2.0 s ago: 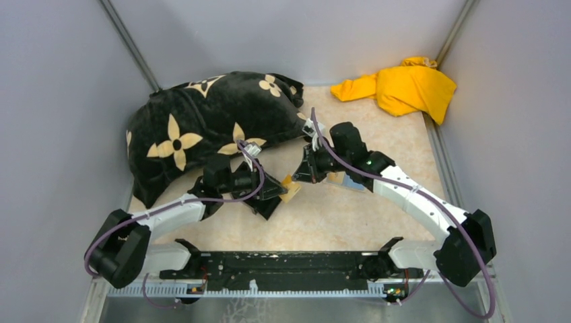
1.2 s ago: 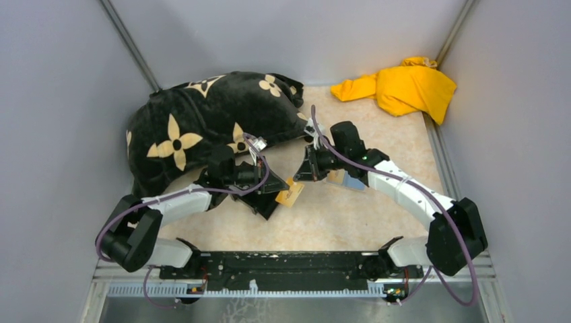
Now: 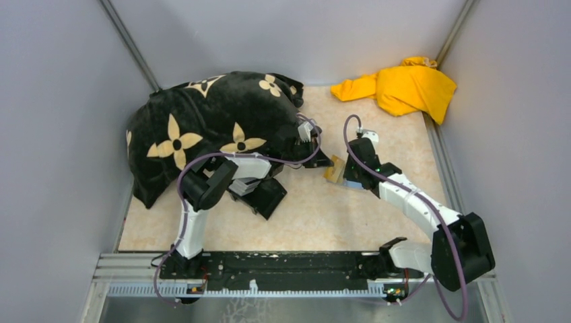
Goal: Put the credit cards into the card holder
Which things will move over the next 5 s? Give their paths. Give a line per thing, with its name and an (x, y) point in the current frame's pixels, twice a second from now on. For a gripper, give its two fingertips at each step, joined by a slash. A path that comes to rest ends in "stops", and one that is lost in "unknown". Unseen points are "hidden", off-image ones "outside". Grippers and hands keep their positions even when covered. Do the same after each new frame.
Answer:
robot's right gripper: (349, 171)/(350, 172) (360, 176)/(360, 176) (367, 176)/(367, 177) (375, 176)/(375, 176) stops

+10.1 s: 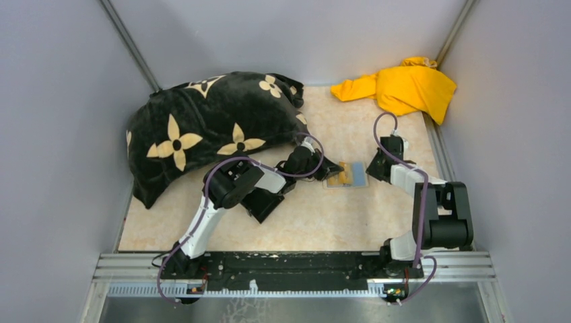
gold credit card: (345, 173) (347, 178) (347, 179) (347, 179) (348, 178) (351, 178) (351, 177) (352, 177) (351, 177) (338, 176) (329, 174)
light blue card holder: (346, 175) (347, 178) (347, 179) (347, 180) (346, 180) (346, 179) (345, 179) (344, 179) (343, 179) (329, 177) (322, 174)
robot's left gripper: (343, 169)/(343, 169) (346, 175)/(347, 174) (344, 179)/(353, 175) (340, 180)/(350, 177) (339, 181)/(348, 179) (344, 182)/(352, 180) (344, 182)/(353, 180) (345, 177)/(353, 175) (343, 178)/(351, 176) (330, 175)/(338, 173) (322, 170)/(331, 168)
robot's right gripper: (370, 174)/(370, 174) (369, 171)/(369, 171) (369, 171)/(369, 171) (369, 171)/(369, 171) (369, 171)/(369, 171) (367, 170)/(367, 170) (367, 170)/(367, 170) (366, 170)/(367, 170) (362, 170)/(363, 170) (352, 172)/(352, 172) (343, 174)/(344, 174)

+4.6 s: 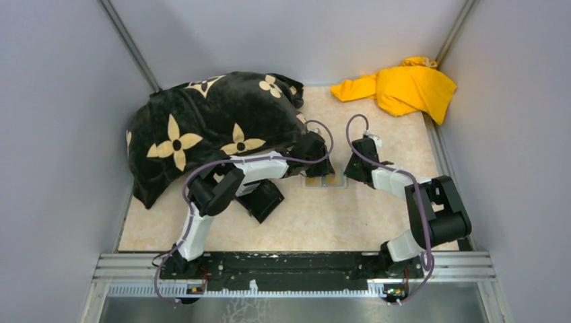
robot's left gripper: (326, 173)/(334, 172) (321, 168)/(331, 166) (322, 159)/(333, 157) (289, 146)/(302, 143) (254, 153)/(274, 146) (225, 175)/(244, 163) (212, 196)/(225, 181) (211, 201)/(223, 185) stops
robot's right gripper: (347, 173)/(348, 173) (344, 175)/(345, 175) (354, 174)/(356, 175) (326, 151)/(337, 152) (294, 130)/(312, 126) (245, 151)/(262, 140) (238, 177)/(251, 167) (235, 185)/(247, 175) (235, 186)/(243, 180) stops

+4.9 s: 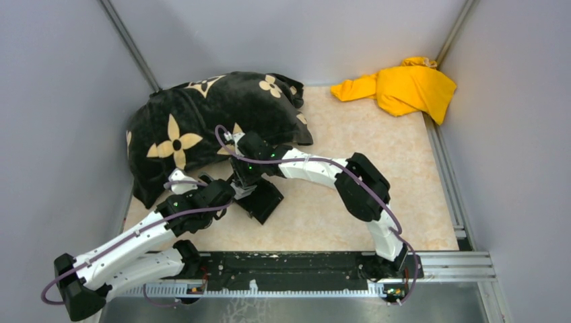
silver credit card: (244, 189) (244, 189) (255, 184) (279, 178) (294, 183) (292, 185) (290, 187) (293, 177) (299, 166) stops
robot's left gripper: (211, 202)/(224, 186) (213, 202)/(225, 186) (216, 194)/(230, 179) (238, 170)/(255, 166) (275, 168)/(288, 175) (285, 174)/(290, 179) (289, 180)/(289, 180) (293, 173)/(293, 173) (299, 159)/(299, 159) stops
robot's right gripper: (236, 185)/(240, 182) (240, 181)/(242, 180) (247, 170)/(247, 170) (276, 165)/(276, 165) (298, 174)/(298, 173) (295, 175)/(295, 175) (296, 175)/(296, 175) (298, 169)/(305, 167) (321, 159)/(322, 159) (331, 168)/(331, 168) (336, 170)/(337, 170)

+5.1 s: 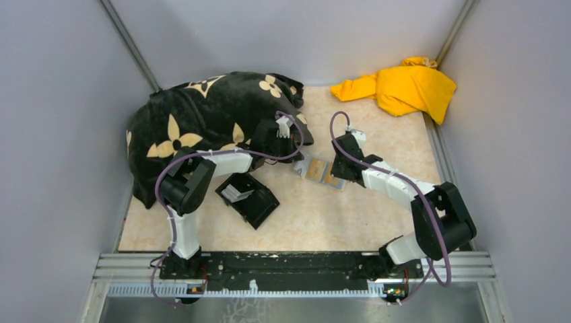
robot's right gripper: (337, 171)/(337, 171) (337, 171)/(337, 171) (337, 174)/(338, 174) (338, 175)/(338, 175) (340, 175)/(340, 175) (347, 176)/(348, 176) stops

